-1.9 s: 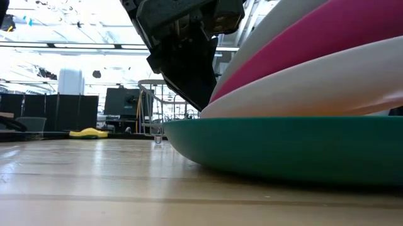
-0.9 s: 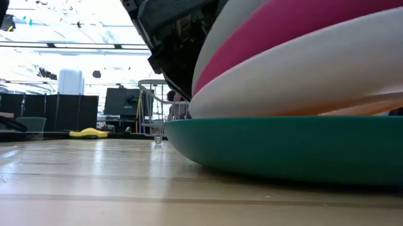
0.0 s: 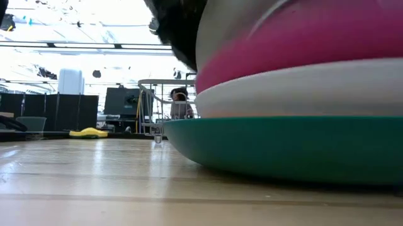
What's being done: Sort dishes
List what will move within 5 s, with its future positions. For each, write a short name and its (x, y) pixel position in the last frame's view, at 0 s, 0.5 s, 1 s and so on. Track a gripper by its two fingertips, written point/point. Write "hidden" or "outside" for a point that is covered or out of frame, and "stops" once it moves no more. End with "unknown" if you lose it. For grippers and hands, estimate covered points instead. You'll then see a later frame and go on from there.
grey-white plate: (280, 9) (263, 6) (246, 2) (224, 11) (207, 41) (208, 59) (215, 69) (216, 82) (219, 99) (222, 102) (223, 102)
pink plate: (312, 53) (312, 70) (312, 86) (312, 96) stops
pale peach plate: (315, 97) (314, 104) (313, 112) (313, 117) stops
left gripper: (200, 74)/(207, 72) outside outside outside outside (145, 0)/(150, 0) (154, 17)/(157, 16) (167, 38)/(170, 36) (171, 65)/(174, 63) (178, 62)/(180, 60) (177, 62)/(179, 60)
right gripper: outside outside outside outside (208, 19)/(214, 20) (204, 34)/(210, 36) (209, 41)/(215, 43) (209, 57)/(216, 58) (205, 74)/(213, 75) (207, 78)/(215, 82) (208, 79)/(220, 85)

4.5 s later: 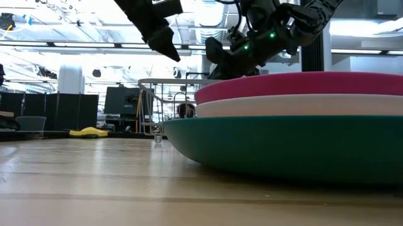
pink plate: (312, 96) (312, 96) (312, 96) (312, 96) (312, 96) (312, 96) (312, 96) (312, 96) (312, 96) (311, 95) (305, 71)
pale peach plate: (313, 117) (313, 117) (313, 117) (313, 117) (313, 117) (313, 117) (313, 117) (313, 117) (313, 117) (312, 116) (305, 108)
left gripper: (178, 62)/(180, 60) (177, 62)/(179, 60) (178, 50)/(181, 47) (180, 38)/(183, 35) (186, 20)/(191, 15) (185, 15)/(188, 11) (186, 79)/(191, 75) (201, 69)/(208, 63) (200, 74)/(208, 67) (200, 104)/(209, 98) (199, 116)/(209, 111)
right gripper: (207, 78)/(215, 82) (208, 79)/(220, 85) (231, 52)/(240, 57) (254, 25)/(260, 28) (284, 18)/(289, 19) (303, 43)/(311, 41) (328, 74)/(360, 67) (366, 78)/(402, 78) outside (388, 100)/(402, 104) (351, 53)/(402, 91)

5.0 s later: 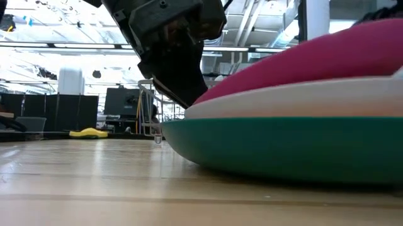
pink plate: (305, 71) (302, 67) (302, 67) (301, 65) (301, 65) (300, 70) (300, 60) (297, 50) (285, 36) (293, 44) (299, 52)
pale peach plate: (305, 108) (305, 104) (306, 104) (305, 103) (305, 102) (305, 107) (304, 92) (302, 76) (293, 65) (298, 73) (301, 79)
left gripper: (199, 116)/(209, 111) (200, 115)/(209, 111) (201, 115)/(210, 111) (199, 116)/(208, 112) (200, 116)/(209, 112) (204, 116)/(213, 112) (205, 119)/(214, 115) stops
right gripper: (351, 53)/(402, 91) (343, 47)/(402, 80) (348, 46)/(402, 78) (349, 44)/(402, 75) (349, 44)/(402, 74) (343, 45)/(402, 82) (345, 32)/(392, 68) (342, 19)/(376, 53) (329, 8)/(358, 40) (332, 14)/(356, 48) (334, 18)/(356, 53)

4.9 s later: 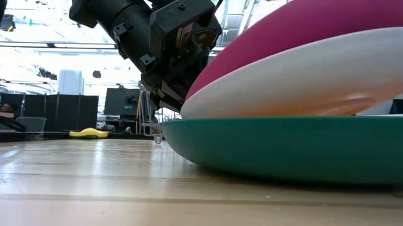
pink plate: (298, 51) (299, 53) (292, 51) (292, 54) (291, 56) (293, 60) (299, 69) (301, 79) (271, 41) (246, 7) (232, 14)
pale peach plate: (301, 79) (302, 80) (293, 82) (293, 98) (292, 113) (293, 115) (296, 115) stops
large green plate: (301, 149) (301, 149) (296, 149) (293, 148) stops
left gripper: (203, 122)/(213, 118) (203, 122)/(213, 118) (202, 122)/(212, 118) (205, 119)/(214, 116) (208, 117)/(217, 113) (209, 116)/(219, 112) outside outside outside outside outside
right gripper: (334, 18)/(356, 53) (334, 18)/(356, 53) (327, 18)/(349, 53) (327, 20)/(348, 56) (326, 22)/(346, 58) (327, 44)/(337, 68) (323, 54)/(330, 71) (311, 67)/(318, 77) outside outside outside

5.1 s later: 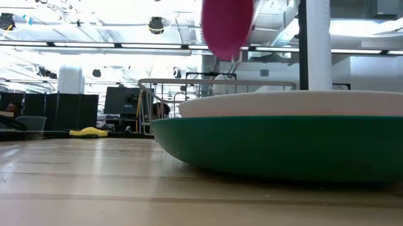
pink plate: (227, 14) (210, 26) (208, 44) (206, 61) (207, 74) (210, 78) (209, 79) (208, 83) (210, 88) (207, 92) (210, 99)
right gripper: outside (213, 0)/(219, 0) (210, 17)/(216, 17) (207, 34)/(212, 35) (207, 47)/(212, 47) (211, 52)/(216, 50) (210, 52)/(215, 52) (207, 57)/(213, 59) (204, 60)/(213, 65) (200, 59)/(209, 65) (207, 54)/(214, 63)

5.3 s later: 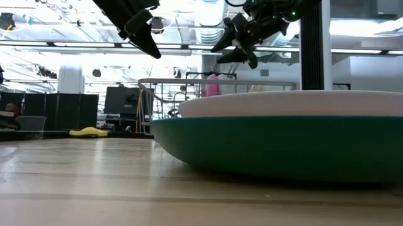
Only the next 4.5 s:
grey-white plate: (224, 102) (224, 102) (224, 102) (224, 102) (224, 102) (224, 102) (224, 102) (224, 102) (220, 102) (213, 102)
pink plate: (212, 102) (210, 103) (209, 103) (209, 103) (209, 103) (209, 103) (209, 103) (209, 103) (206, 103) (200, 103)
white wire dish rack: (217, 109) (217, 109) (217, 109) (217, 109) (217, 109) (217, 109) (217, 109) (217, 109) (213, 109) (206, 109)
left gripper: (158, 58)/(161, 56) (158, 58)/(161, 56) (160, 57)/(164, 54) (164, 53)/(168, 49) (165, 51)/(169, 47) stops
right gripper: (211, 51)/(217, 62) (226, 33)/(228, 36) (244, 48)/(247, 51) (246, 56)/(251, 60) (250, 64)/(255, 68) (254, 73)/(259, 75) (258, 82)/(263, 82) (264, 81)/(269, 82) (257, 86)/(263, 86) (246, 86)/(250, 86)

